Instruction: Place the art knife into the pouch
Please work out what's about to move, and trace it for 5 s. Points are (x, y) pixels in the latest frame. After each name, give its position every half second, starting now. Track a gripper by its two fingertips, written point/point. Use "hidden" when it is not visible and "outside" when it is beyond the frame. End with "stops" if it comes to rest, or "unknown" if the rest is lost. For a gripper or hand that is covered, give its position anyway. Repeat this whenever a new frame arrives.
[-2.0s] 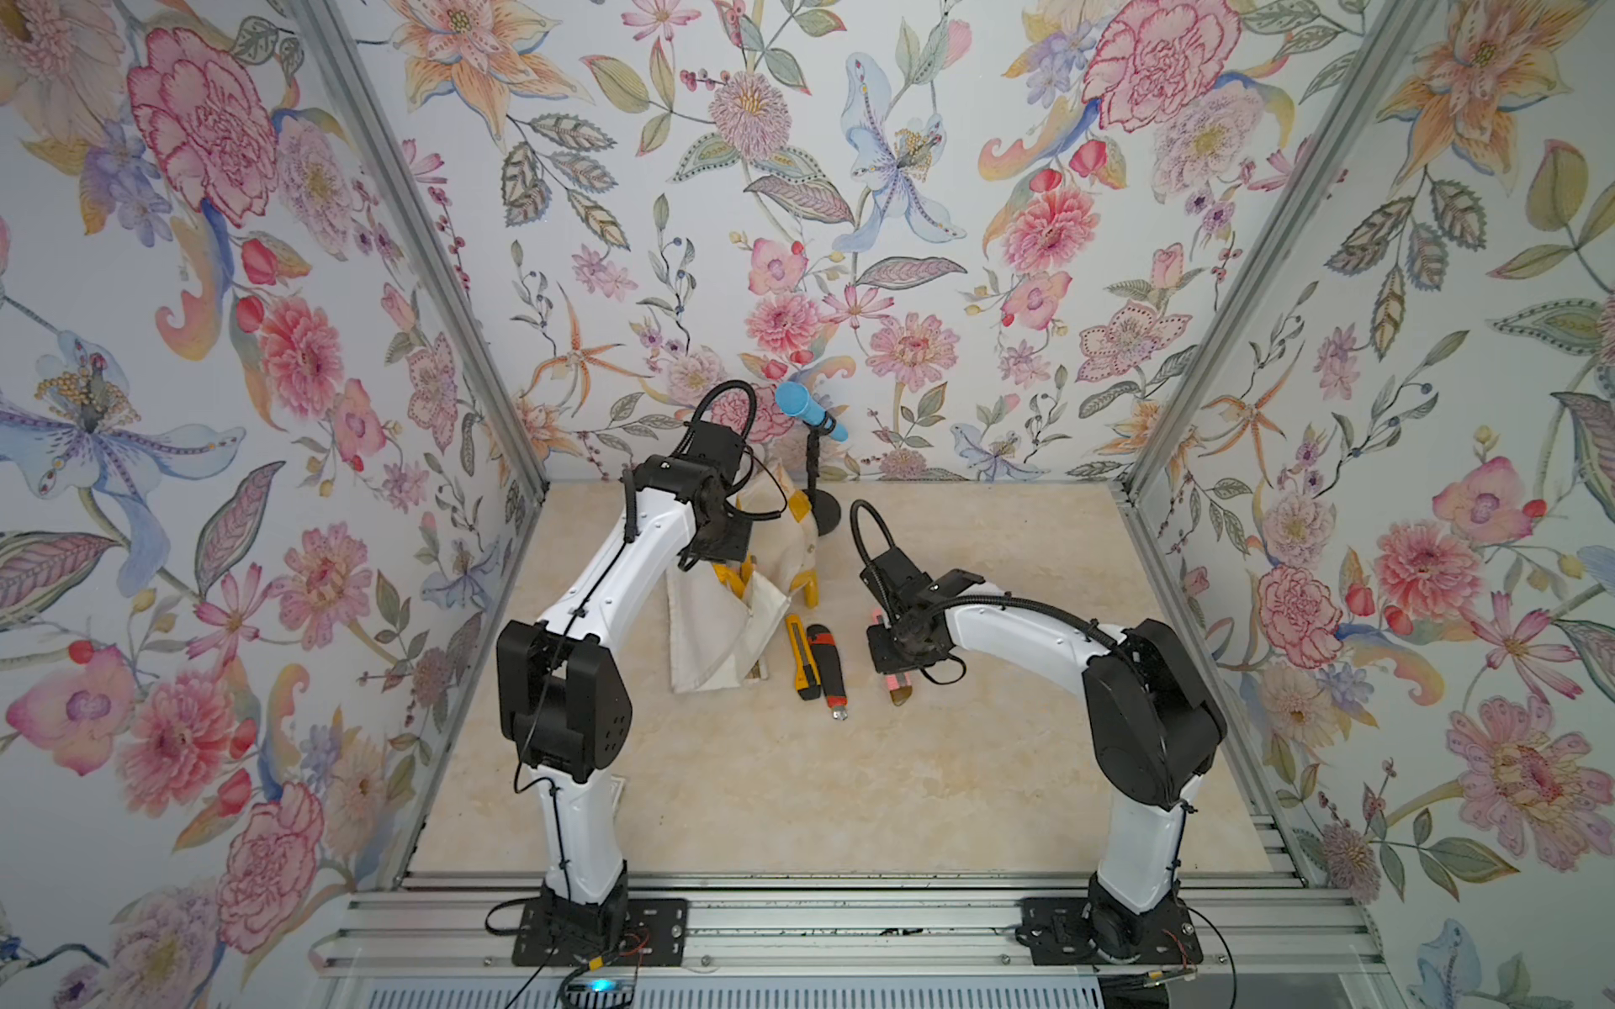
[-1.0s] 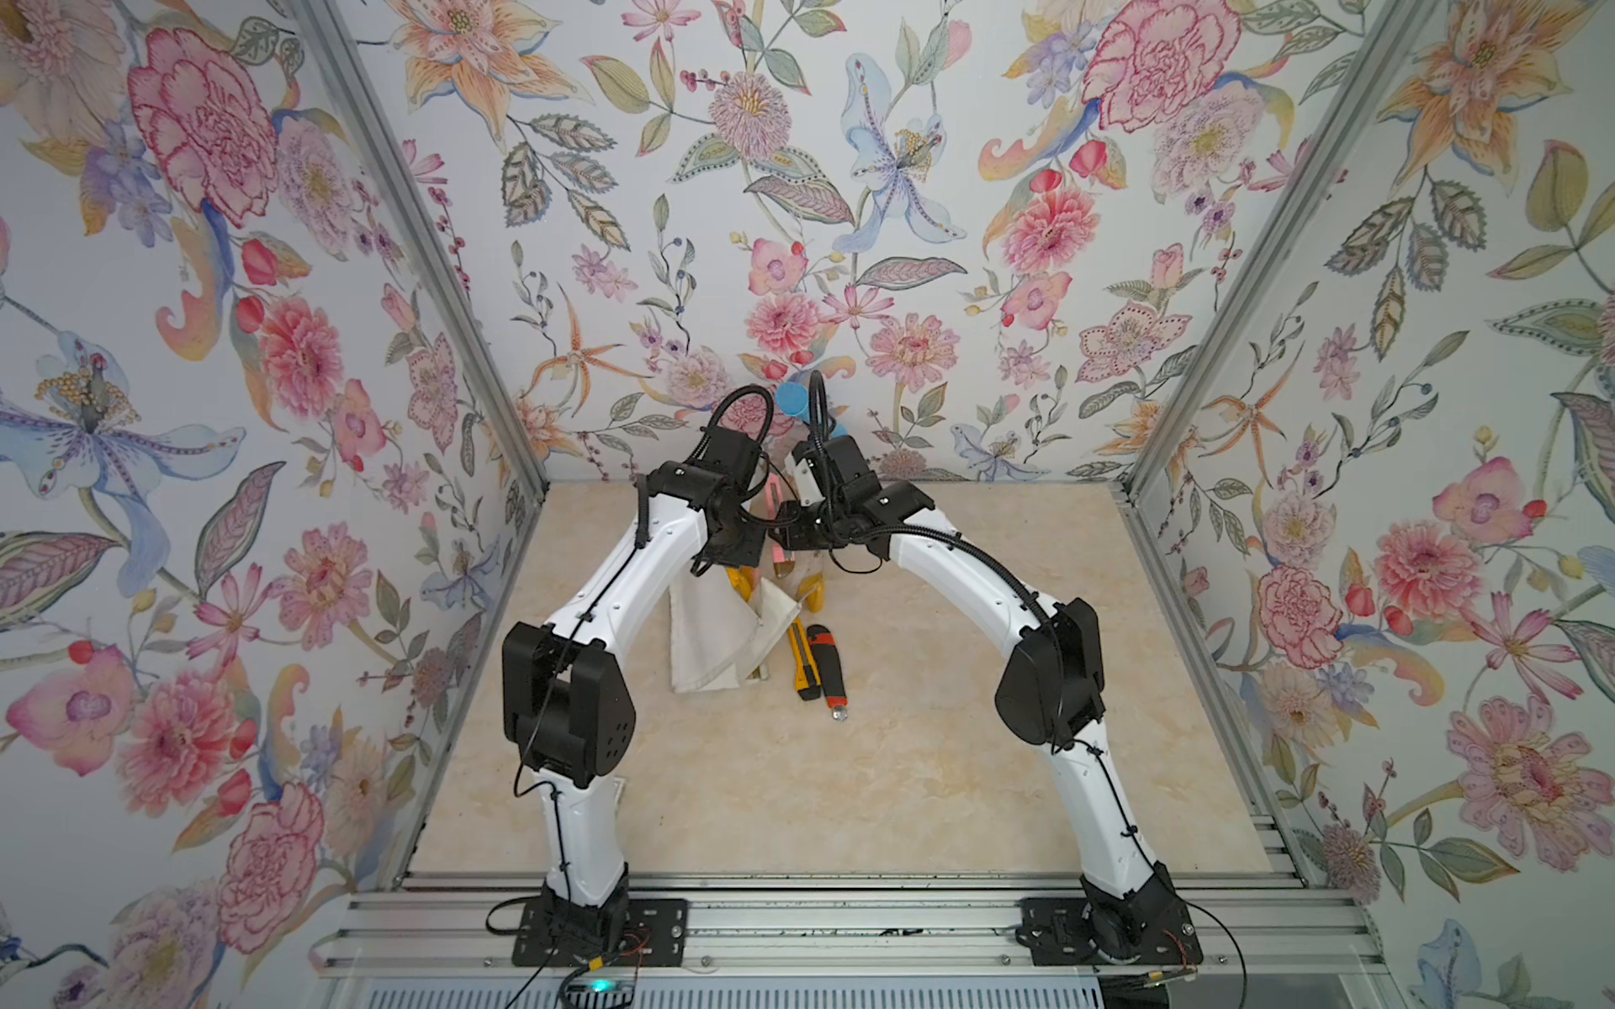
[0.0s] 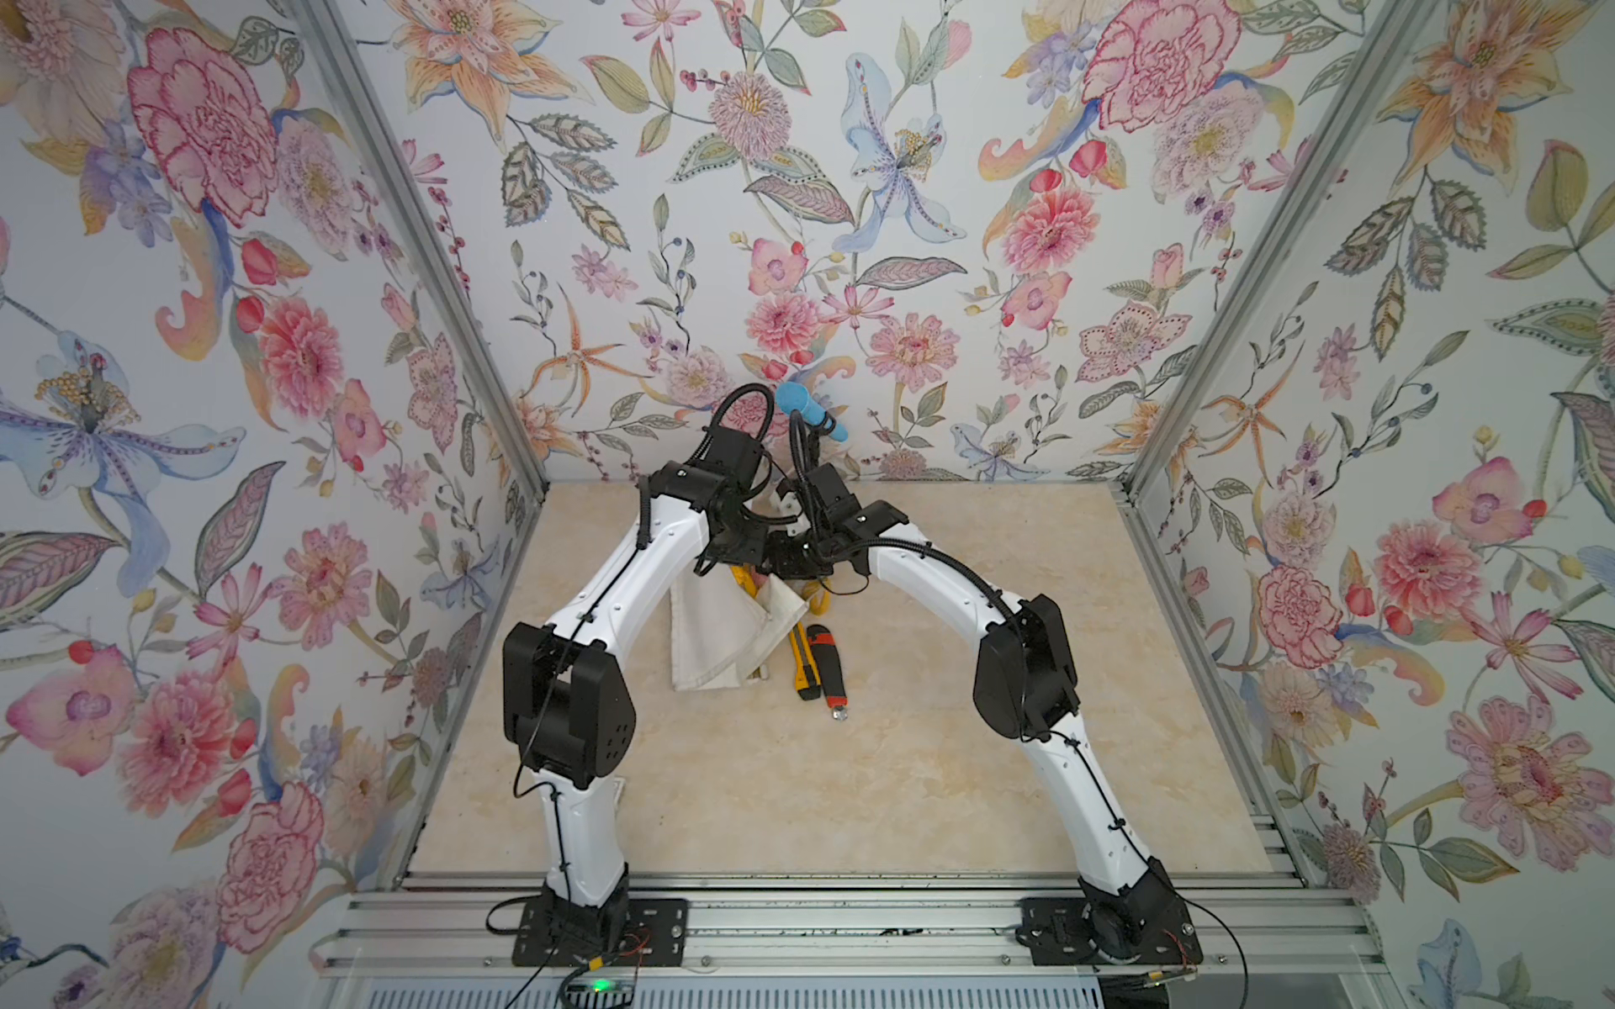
black and orange art knife: (828, 671) (828, 671) (828, 671) (828, 671) (828, 671) (828, 671) (829, 671) (830, 671) (833, 670) (838, 667) (849, 639)
robot's right gripper: (756, 568)/(770, 568) (751, 567)/(775, 568) (764, 542)/(796, 542) (828, 499)/(875, 497) (850, 627)/(898, 617) (829, 663)/(872, 652) (815, 669)/(855, 657) (813, 667)/(851, 655) (815, 666)/(850, 653) (822, 662)/(842, 655) (842, 650)/(862, 645)

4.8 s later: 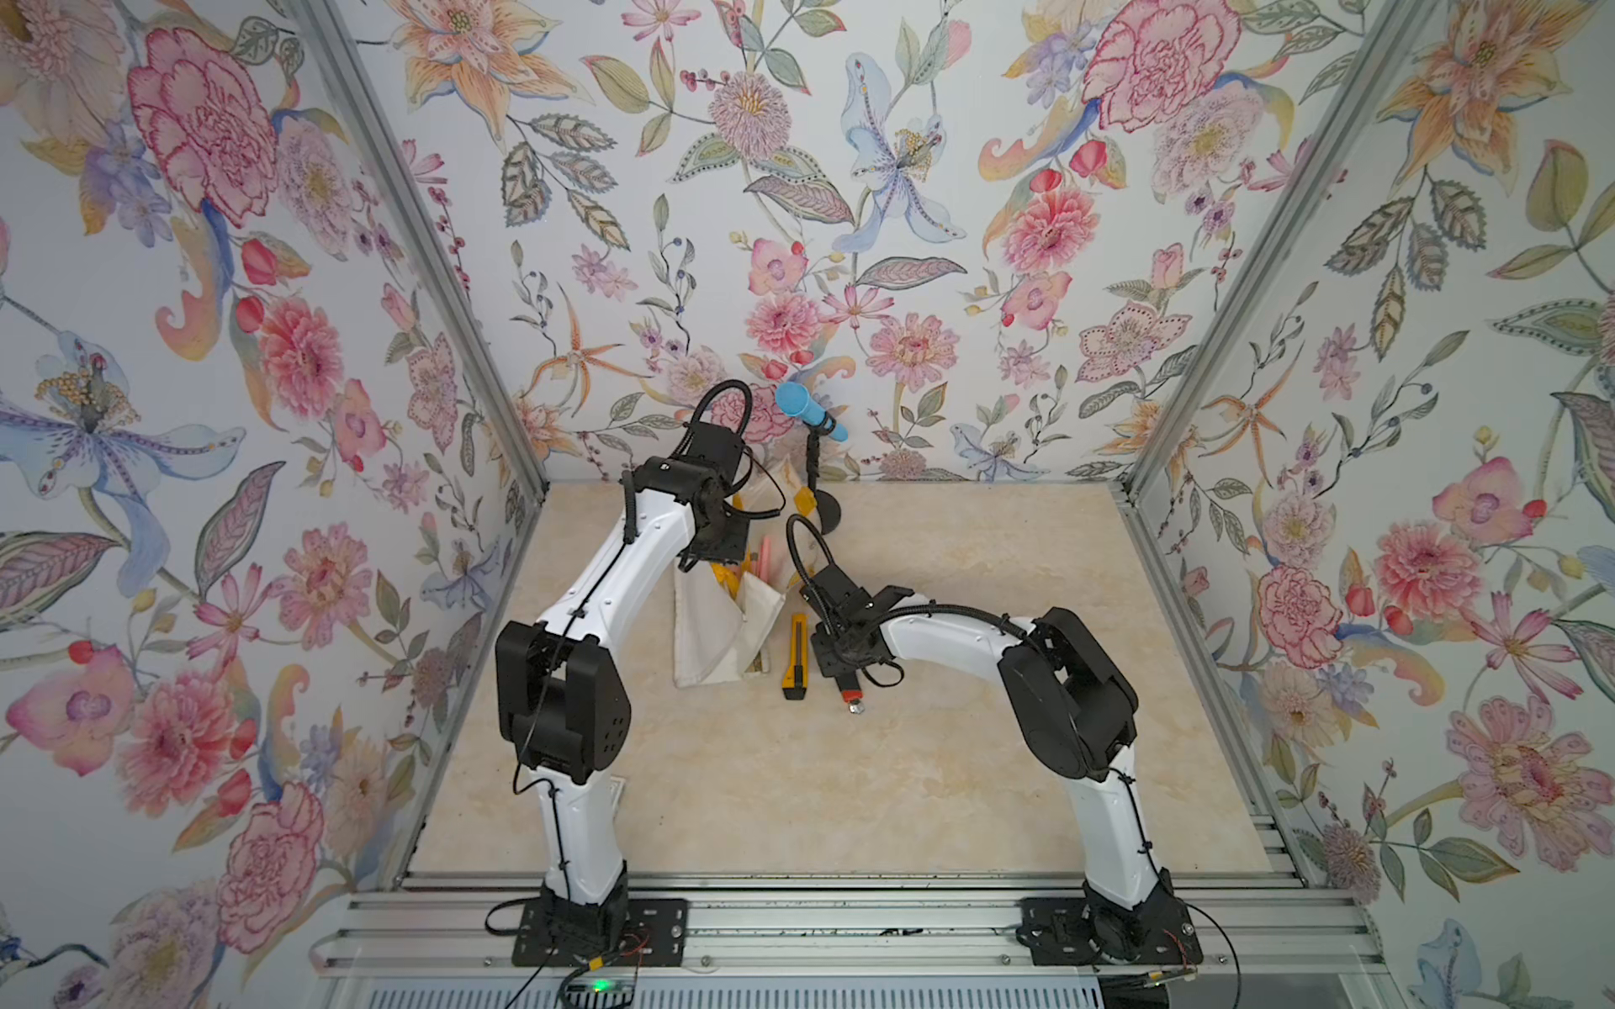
black and orange art knife: (843, 666) (858, 598) (832, 582) (806, 565) (785, 552) hidden hidden hidden hidden hidden hidden
robot's left gripper: (717, 550)/(719, 550) (718, 549)/(720, 550) (736, 551)/(739, 551) (739, 543)/(741, 544) (739, 548)/(741, 548) (736, 552)/(738, 552) (722, 554)/(724, 554) (703, 548)/(705, 548) (692, 548)/(694, 548) (682, 555)/(684, 555) (680, 557)/(682, 557)
robot's right gripper: (829, 659)/(849, 652) (845, 587)/(866, 584) (807, 476)/(828, 475) (774, 548)/(793, 547) (760, 552)/(779, 552) (745, 563)/(777, 562) (755, 521)/(800, 518) (801, 544)/(851, 540) (792, 631)/(836, 629) (781, 648)/(822, 648) (782, 652)/(812, 651)

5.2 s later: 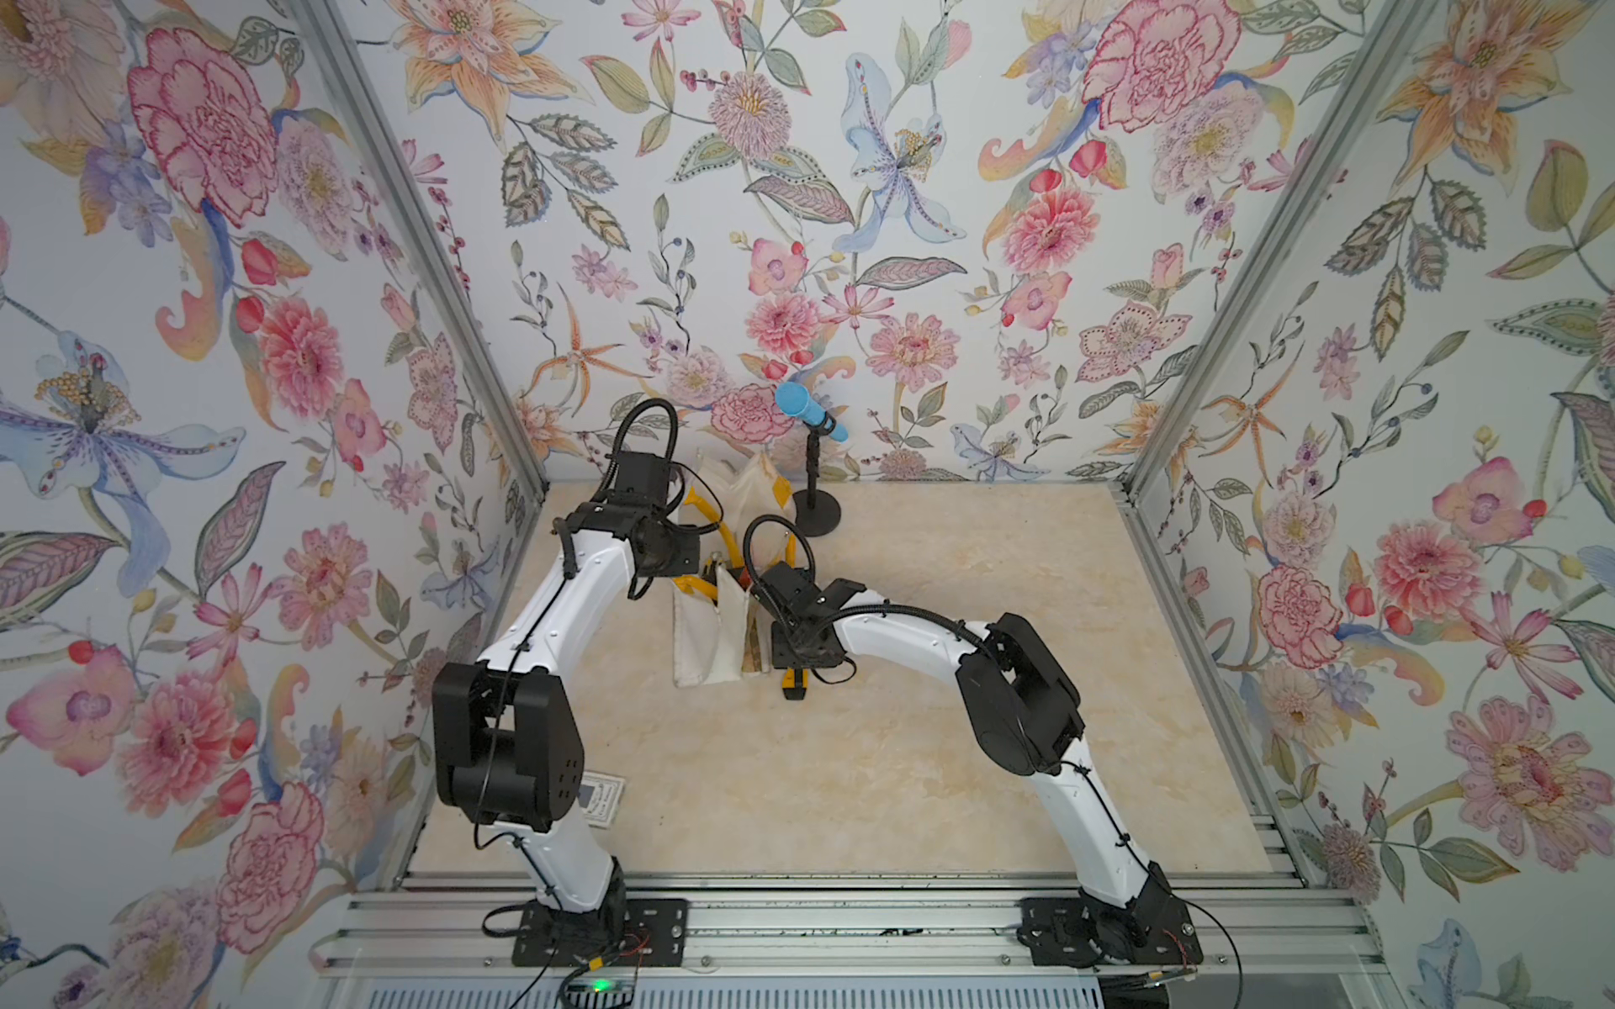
yellow and black art knife: (795, 656) (799, 656) (813, 622) (819, 552) (797, 508) (760, 538) (750, 557) (739, 562) stops
robot's right gripper: (783, 655)/(812, 654) (793, 657)/(808, 656) (806, 630)/(822, 629) (841, 549)/(858, 550) (801, 471)/(818, 471) (754, 531)/(769, 530) (748, 550)/(764, 549) (744, 568)/(759, 568) (744, 568)/(759, 568) (730, 566)/(773, 567) (732, 537)/(787, 536)

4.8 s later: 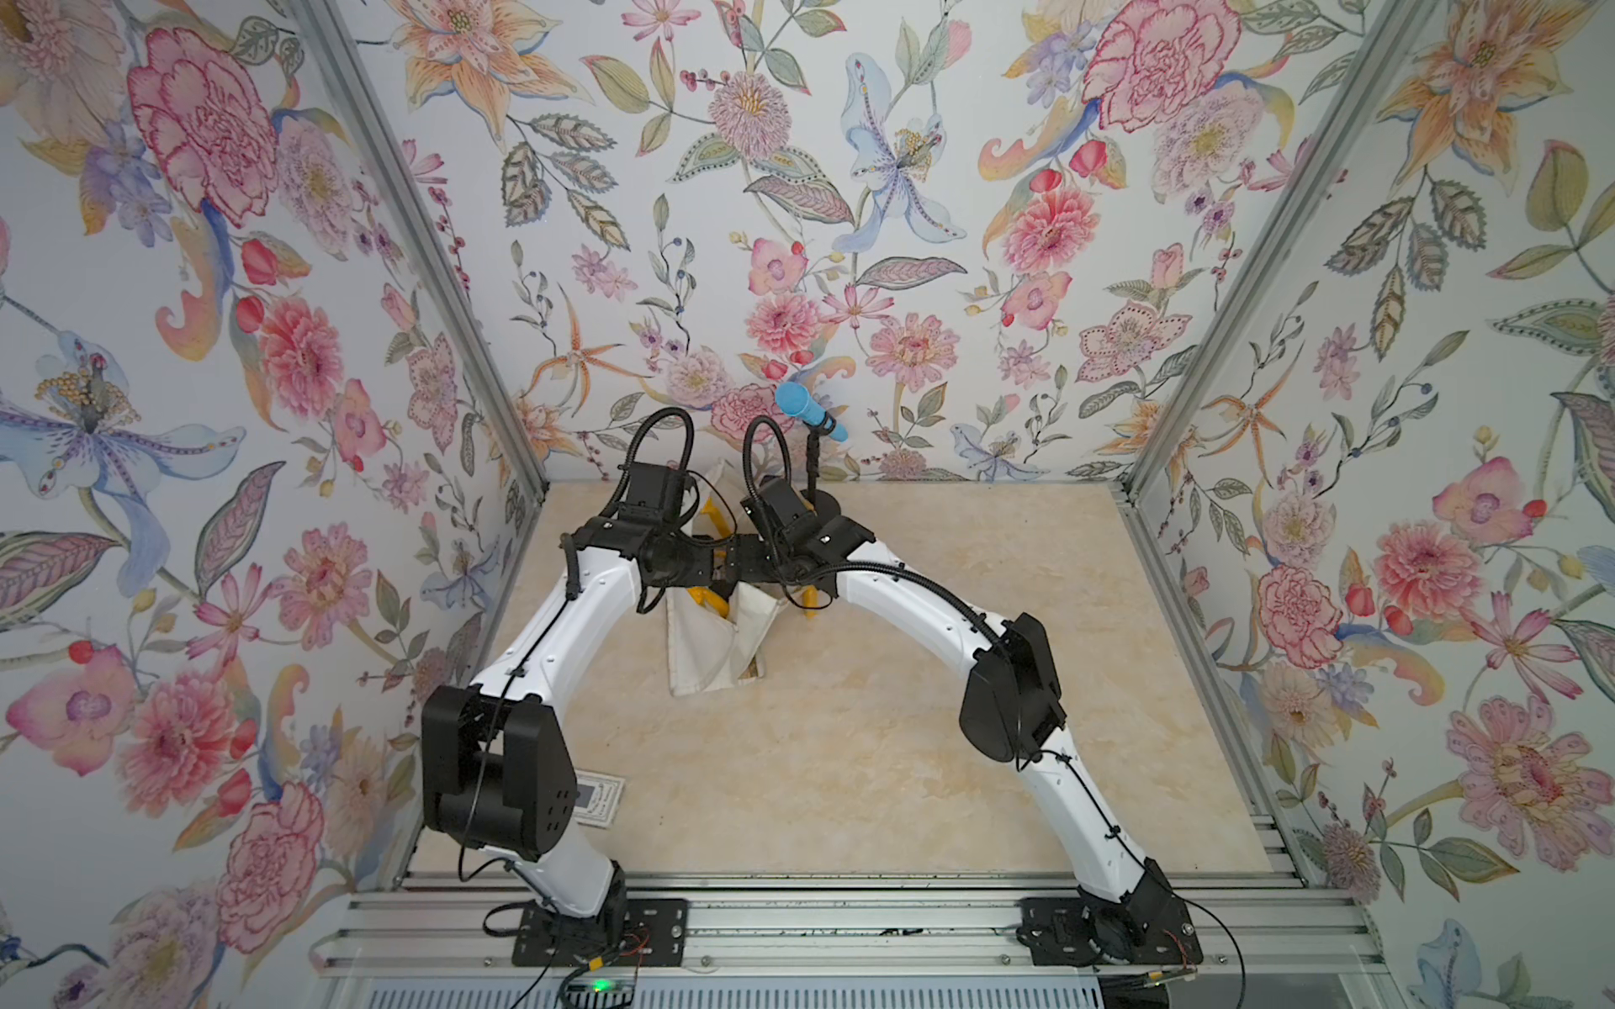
white pouch with yellow handles: (732, 580) (732, 578) (729, 573) (727, 573) (740, 568) (777, 569) (789, 575) (798, 581) (802, 585) (796, 585) (762, 598)
pink art knife: hidden hidden hidden hidden (762, 570) (798, 563) (812, 566) (821, 569) (823, 575) (813, 573) hidden
black and orange art knife: hidden hidden hidden hidden (747, 575) (782, 568) (795, 569) (804, 574) (810, 580) hidden hidden
yellow and black art knife: (729, 560) (734, 560) (732, 557) (730, 559) (732, 566) (769, 569) (781, 578) (790, 588) hidden hidden hidden
robot's left gripper: (696, 566)/(698, 566) (697, 562)/(701, 562) (696, 549)/(707, 549) (696, 550)/(707, 550) (682, 552)/(692, 552) (695, 552)/(721, 552) (754, 521)/(777, 525) (755, 609)/(788, 617) (762, 643)/(764, 644) (770, 529)/(774, 530) (731, 554)/(735, 554)
robot's right gripper: (728, 559)/(776, 559) (758, 494)/(820, 500) (772, 571)/(824, 592) (749, 598)/(778, 614) (763, 589)/(765, 590) (834, 560)/(837, 560) (839, 559)/(842, 559) (840, 561)/(843, 560) (845, 564)/(848, 563) stops

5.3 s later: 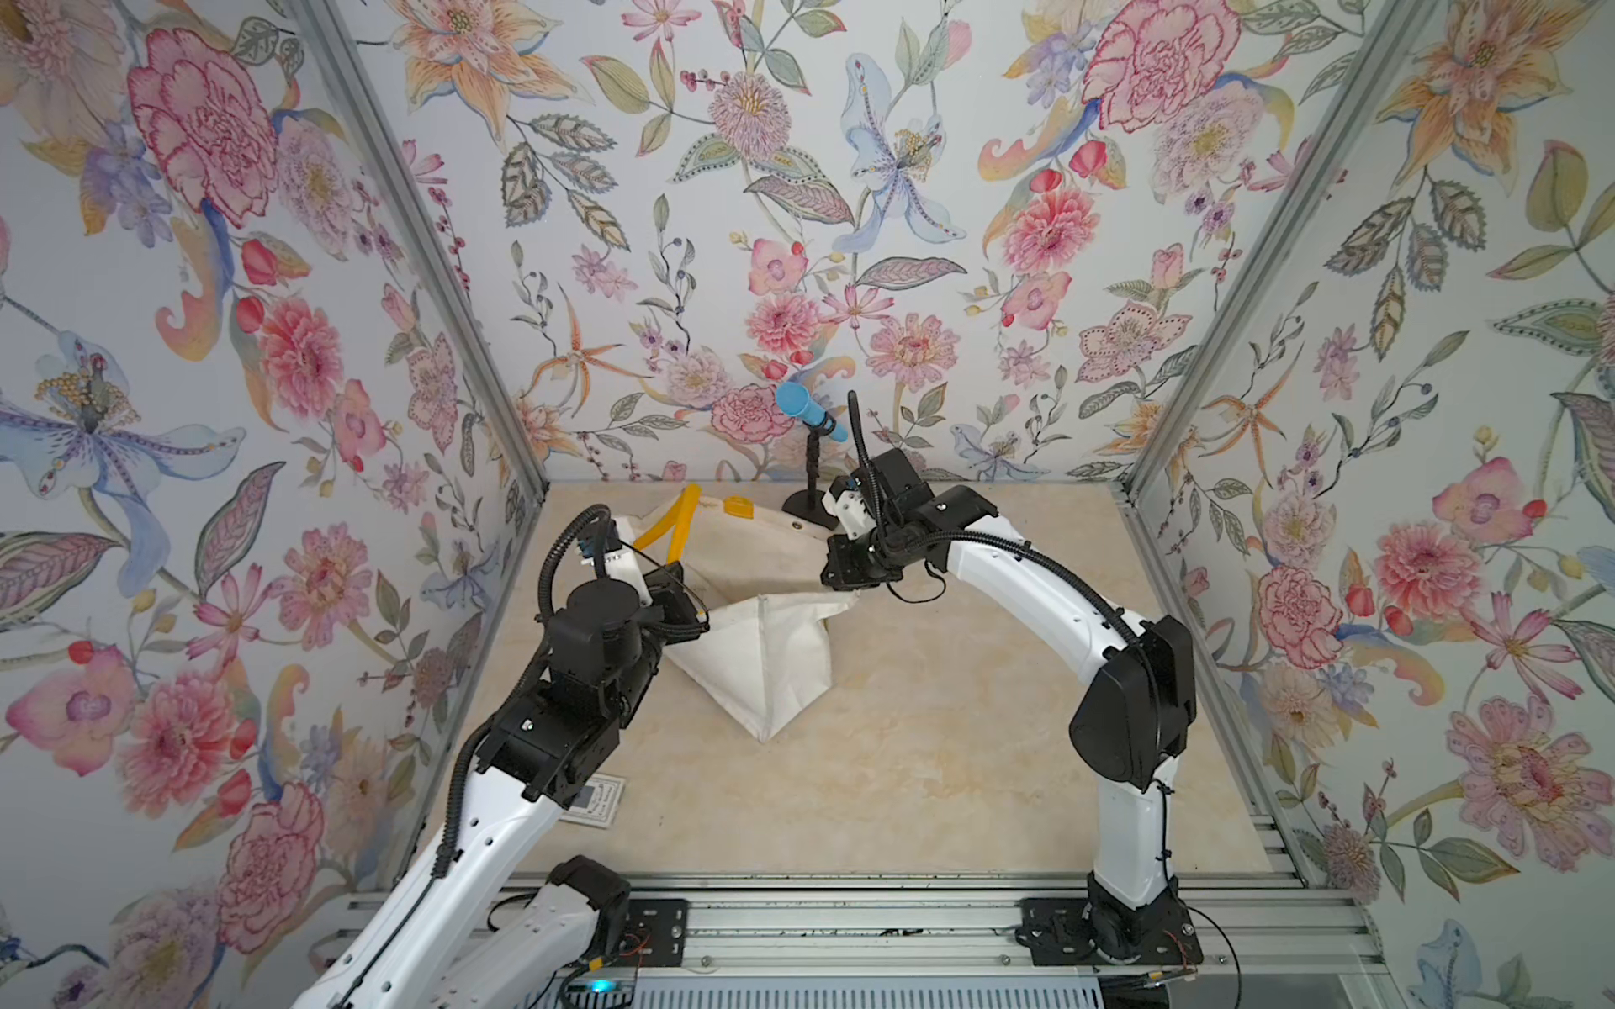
white pouch with yellow handles: (744, 605) (802, 565) (800, 565) (795, 565) (795, 566) (792, 575) (814, 592) (835, 595) stops
pink art knife: hidden (815, 580) (815, 580) (815, 583) (815, 582) (810, 580) (829, 606) (850, 608) stops
black and orange art knife: hidden hidden (800, 578) (800, 580) (799, 580) (795, 578) (797, 606) (814, 608) (825, 610) (825, 610) hidden
yellow and black art knife: hidden hidden (785, 575) (785, 577) (784, 578) (780, 578) (768, 608) (787, 613) hidden hidden hidden
robot's left gripper: (671, 567)/(677, 565) (579, 592)/(582, 589) (646, 503)/(689, 481) (713, 399)/(758, 410) (724, 456)/(761, 472) (741, 484)/(743, 484) (759, 518)/(761, 517) (768, 549)/(770, 548) (750, 524)/(771, 512) (722, 553)/(779, 567) (762, 628)/(808, 650)
robot's right gripper: (826, 577)/(828, 577) (875, 558)/(878, 558) (870, 560)/(873, 560) (860, 564)/(863, 564) (855, 565)/(859, 565) (838, 558)/(866, 552) (858, 519)/(893, 514) (887, 516)/(924, 514) (913, 491)/(964, 492) (904, 484)/(954, 493) (875, 464)/(906, 481)

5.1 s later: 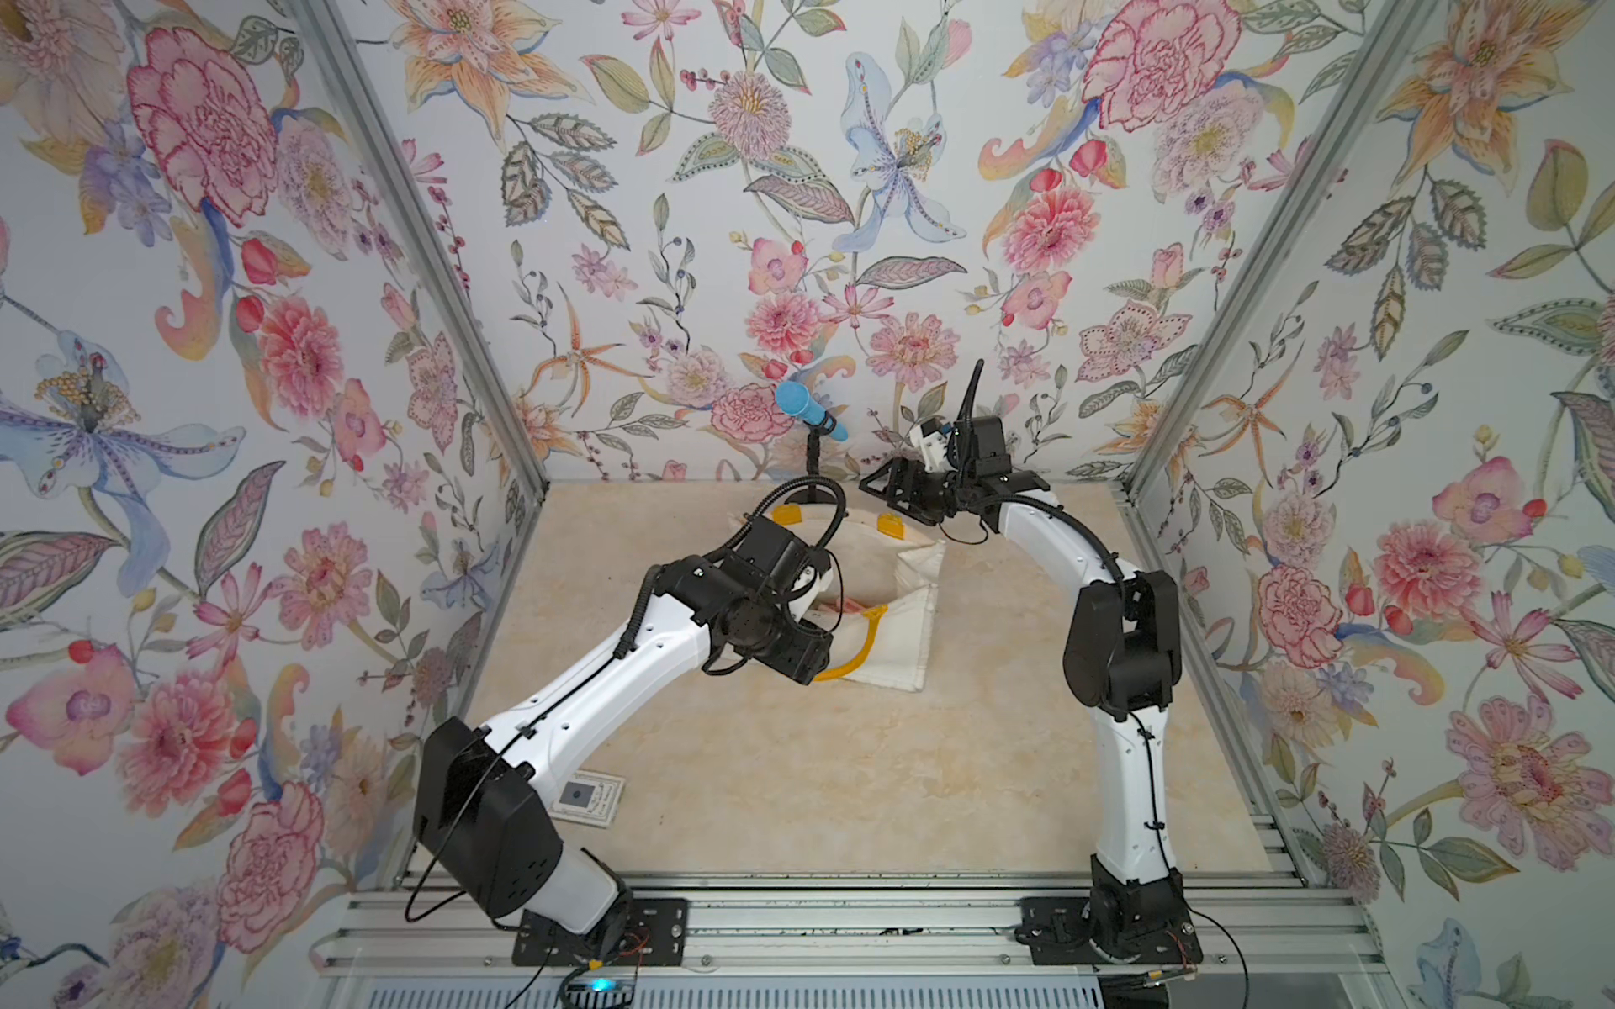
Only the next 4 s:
robot's left gripper: (782, 642)/(825, 664) (799, 597)/(842, 614) (797, 573)/(841, 588) (767, 514)/(822, 523) (753, 557)/(804, 525) (711, 514)/(774, 490) (589, 535)/(667, 526) (544, 650)/(612, 632) (552, 632)/(619, 617)
robot's right gripper: (860, 485)/(887, 502) (807, 551)/(830, 566) (803, 571)/(829, 582) (813, 556)/(840, 567) (809, 556)/(838, 564) (877, 480)/(933, 483) (1008, 468)/(1075, 482) (1092, 600)/(1162, 627) (1083, 643)/(1150, 668)

